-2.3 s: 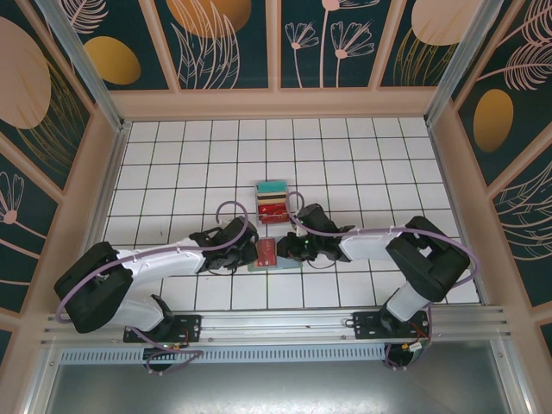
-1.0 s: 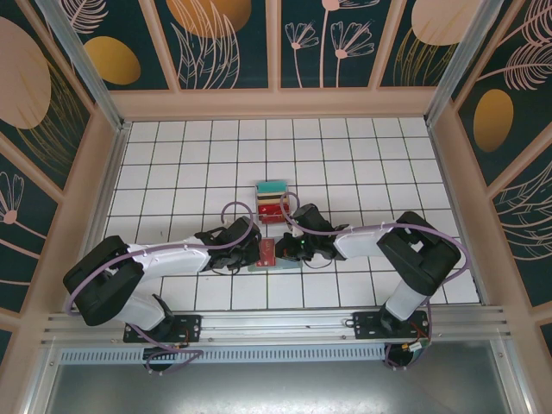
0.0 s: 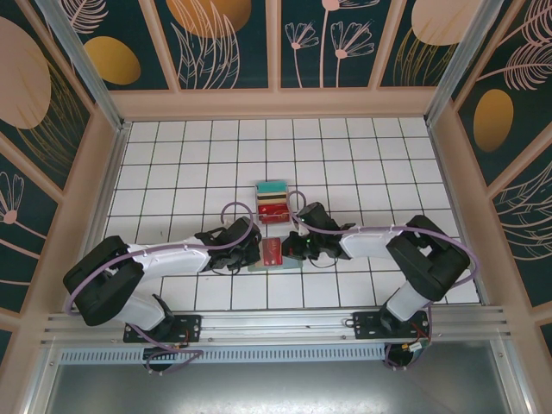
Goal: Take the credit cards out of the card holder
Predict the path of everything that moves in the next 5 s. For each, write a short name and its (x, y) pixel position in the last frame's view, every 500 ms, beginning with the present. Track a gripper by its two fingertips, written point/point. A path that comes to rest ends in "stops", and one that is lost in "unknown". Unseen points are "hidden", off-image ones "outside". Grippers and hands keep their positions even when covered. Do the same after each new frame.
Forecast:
red credit card: (273, 252) (273, 252) (273, 251) (274, 251) (274, 251) (277, 251) (289, 244) (293, 218) (280, 198) (271, 212) (270, 214)
robot's left gripper: (251, 247)/(251, 247) (251, 247)/(251, 247) (251, 247)/(252, 246) (252, 247)/(252, 246) (252, 247)/(252, 246) (252, 247)/(252, 246) (251, 246)/(252, 246) (238, 234)/(258, 227) (211, 227)/(236, 212) (201, 234)/(225, 217) (197, 238)/(221, 221)
robot's right gripper: (281, 250)/(282, 250) (277, 247)/(281, 248) (279, 246)/(283, 247) (280, 246)/(284, 247) (281, 247)/(282, 248) (285, 249)/(285, 249) (299, 244)/(299, 244) (299, 210)/(299, 210) (285, 192)/(285, 192) (280, 208)/(280, 208) (279, 206)/(279, 206)

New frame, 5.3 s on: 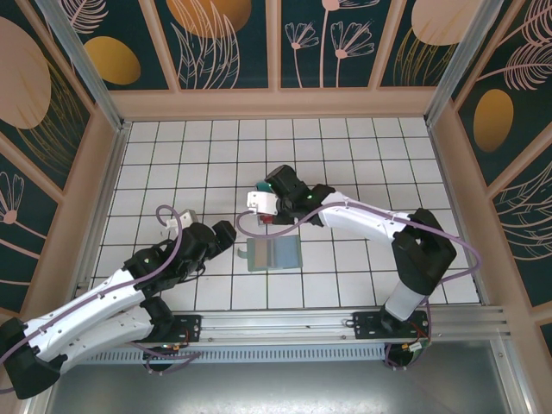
robot's left gripper: (196, 238)/(221, 221) (196, 239)/(221, 222) (196, 239)/(220, 222) (196, 240)/(221, 223) (225, 234)/(242, 225) (243, 238)/(256, 232) (247, 244)/(260, 238) (248, 249)/(261, 244) (251, 250)/(264, 246) (247, 250)/(261, 245) (246, 250)/(259, 245)
robot's right gripper: (273, 202)/(273, 202) (276, 209)/(276, 209) (278, 209)/(278, 204) (280, 194)/(282, 188) (290, 202)/(298, 198) (299, 242)/(308, 243) (295, 246)/(300, 247) stops

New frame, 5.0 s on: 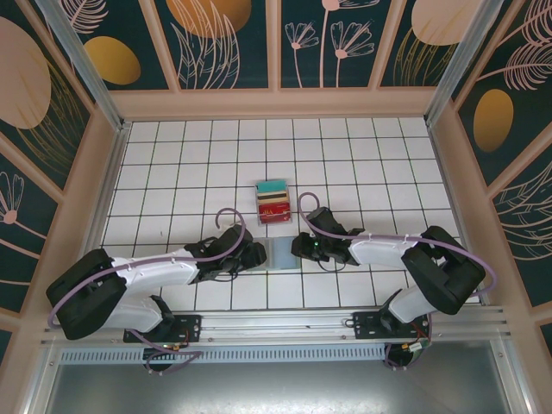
robot's left gripper: (246, 250)/(259, 245) (248, 249)/(262, 245) (252, 250)/(265, 246) (255, 249)/(277, 243) (257, 246)/(279, 241) (247, 244)/(255, 242) (247, 248)/(248, 247) stops
robot's right gripper: (293, 247)/(298, 248) (293, 247)/(298, 248) (293, 247)/(298, 248) (293, 247)/(298, 248) (292, 246)/(299, 248) (291, 236)/(295, 237) (271, 242)/(274, 243) (272, 246)/(274, 247) (273, 250)/(275, 251) (272, 250)/(272, 250) (277, 250)/(277, 250)

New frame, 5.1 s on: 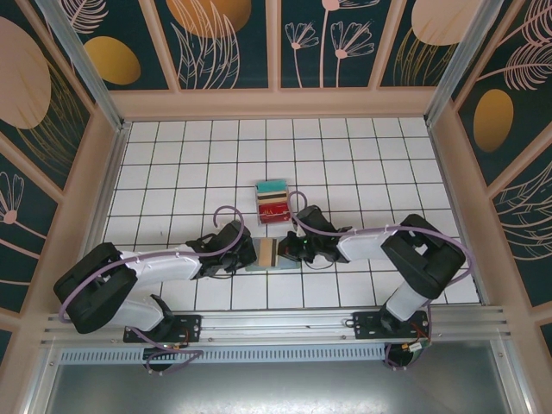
gold card with black stripe: (269, 253) (285, 247) (288, 217) (282, 187) (272, 194) (269, 198) stops
robot's left gripper: (248, 247)/(249, 247) (247, 247)/(247, 247) (239, 238)/(255, 232) (214, 219)/(241, 207) (186, 205)/(215, 192) (188, 200)/(219, 190) (189, 194)/(219, 184) (189, 193)/(220, 183) (201, 198)/(228, 189) (222, 219)/(235, 211) (235, 229)/(245, 224)
robot's right gripper: (278, 250)/(278, 250) (293, 245)/(293, 245) (298, 214)/(298, 214) (290, 188)/(290, 188) (280, 191)/(280, 191) (276, 192)/(276, 191) (275, 200)/(276, 198) (277, 188)/(280, 180) (279, 180)/(286, 175) (290, 229)/(301, 229) (290, 244)/(300, 245)

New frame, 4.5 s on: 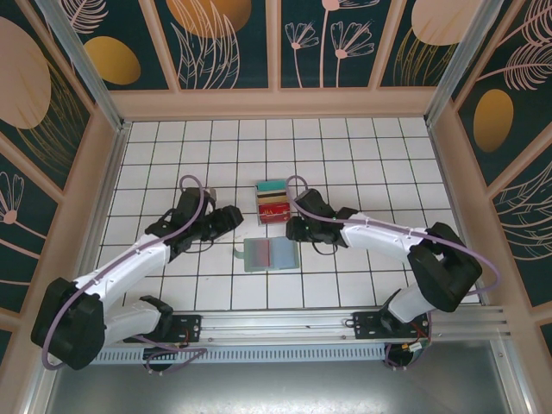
robot's left gripper: (222, 218)/(235, 211) (235, 229)/(245, 224) (245, 239)/(253, 235) (242, 246)/(250, 243) (243, 247)/(251, 244) (246, 248)/(254, 245) (248, 247)/(263, 242) (248, 244)/(271, 235) (261, 239)/(279, 232) (262, 237)/(274, 233) (244, 239)/(247, 238)
robot's right gripper: (290, 228)/(301, 228) (290, 244)/(299, 245) (289, 249)/(297, 250) (288, 249)/(296, 250) (287, 249)/(296, 250) (287, 248)/(295, 250) (287, 249)/(295, 250) (286, 248)/(295, 250) (286, 248)/(295, 250) (287, 247)/(295, 249) (287, 235)/(294, 237)

